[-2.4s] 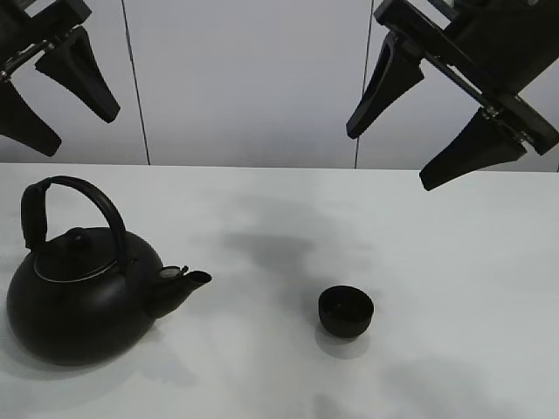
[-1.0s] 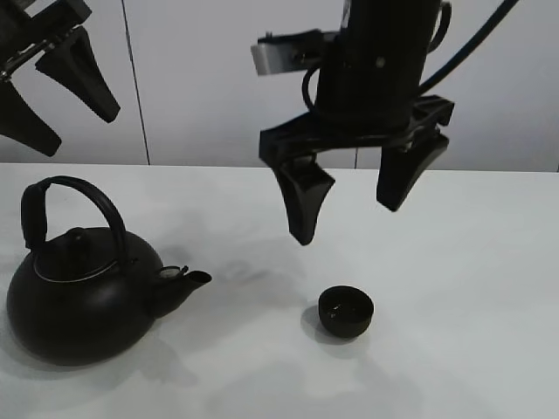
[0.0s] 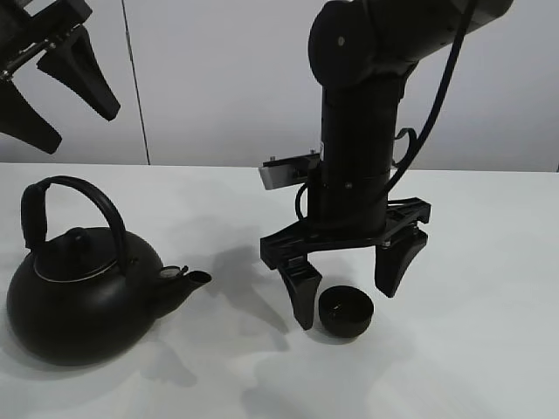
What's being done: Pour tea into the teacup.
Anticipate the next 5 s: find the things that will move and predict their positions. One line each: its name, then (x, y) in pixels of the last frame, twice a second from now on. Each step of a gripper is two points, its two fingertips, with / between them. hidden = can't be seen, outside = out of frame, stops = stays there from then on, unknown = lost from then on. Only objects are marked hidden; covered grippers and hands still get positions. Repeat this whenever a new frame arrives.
small black teacup: (346, 312) (345, 300) (344, 287) (304, 234) (250, 252) (243, 273) (245, 284) (245, 288) stops
right gripper: (307, 326)/(387, 294) (311, 314)/(376, 291) (315, 302)/(366, 288) (274, 245)/(324, 238) (222, 266)/(273, 252) (216, 287)/(267, 271) (220, 300)/(272, 283) (215, 277)/(276, 260) (297, 168)/(358, 159) outside outside

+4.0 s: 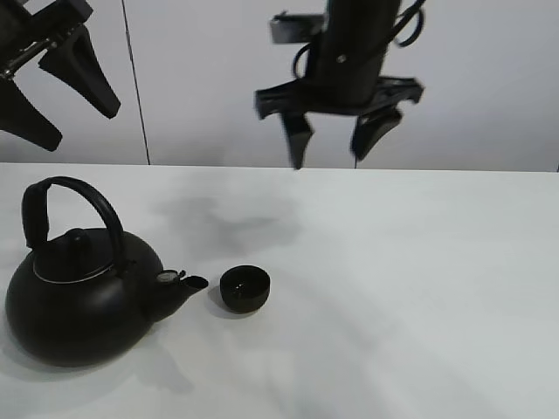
left gripper: (115, 113)/(57, 147) (115, 113)/(57, 146) (115, 113)/(57, 146) (115, 113)/(57, 146) (115, 113)/(57, 146) (115, 112)/(57, 145) (115, 112)/(57, 145) (113, 106)/(56, 132) (65, 8)/(0, 17) (41, 60)/(16, 70) (18, 112)/(32, 122)

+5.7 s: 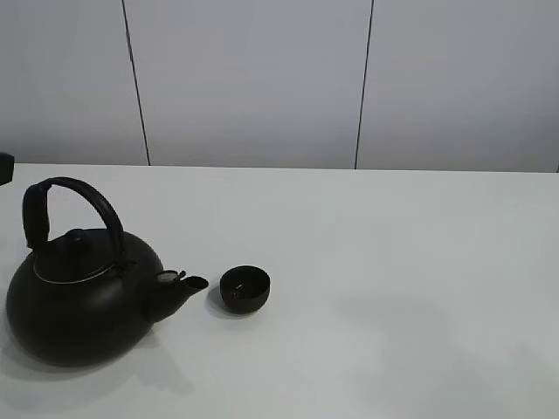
black teapot: (88, 285) (88, 285) (88, 285) (86, 283) (110, 272) (115, 227) (115, 220) (124, 221) (126, 224) (127, 228) (124, 231)
left gripper: (0, 159)/(13, 169) (12, 206)/(54, 224) (25, 192)/(64, 210) (43, 196)/(59, 209) (69, 184)/(84, 196) (73, 148)/(83, 159) (78, 141)/(86, 152) (88, 140)/(97, 151) (91, 143)/(100, 155) (94, 147)/(102, 159) (96, 150)/(103, 161)

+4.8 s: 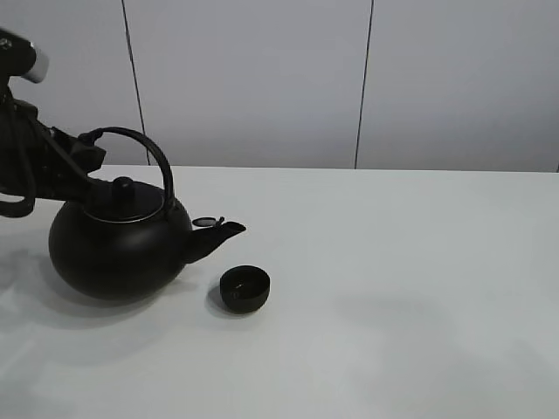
black teapot: (128, 230) (121, 233) (118, 235) (115, 236) (113, 237) (114, 236) (132, 231) (99, 245) (103, 255) (107, 265) (98, 277)
left gripper: (95, 149)/(103, 161) (97, 150)/(103, 162) (97, 150)/(103, 163) (97, 151)/(103, 163) (97, 151)/(102, 163) (96, 151)/(102, 163) (81, 155)/(93, 166) (44, 168)/(55, 178) (50, 178)/(62, 189) (56, 187)/(68, 199) (49, 191)/(63, 201)

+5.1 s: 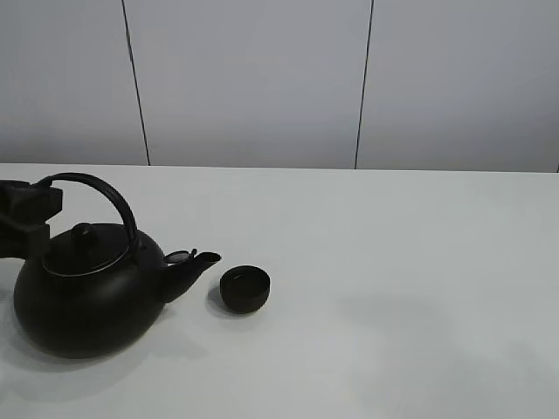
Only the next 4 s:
left gripper: (48, 191)/(62, 202) (20, 211)/(58, 225) (0, 218)/(17, 229) (0, 179)/(3, 188) outside outside outside outside outside

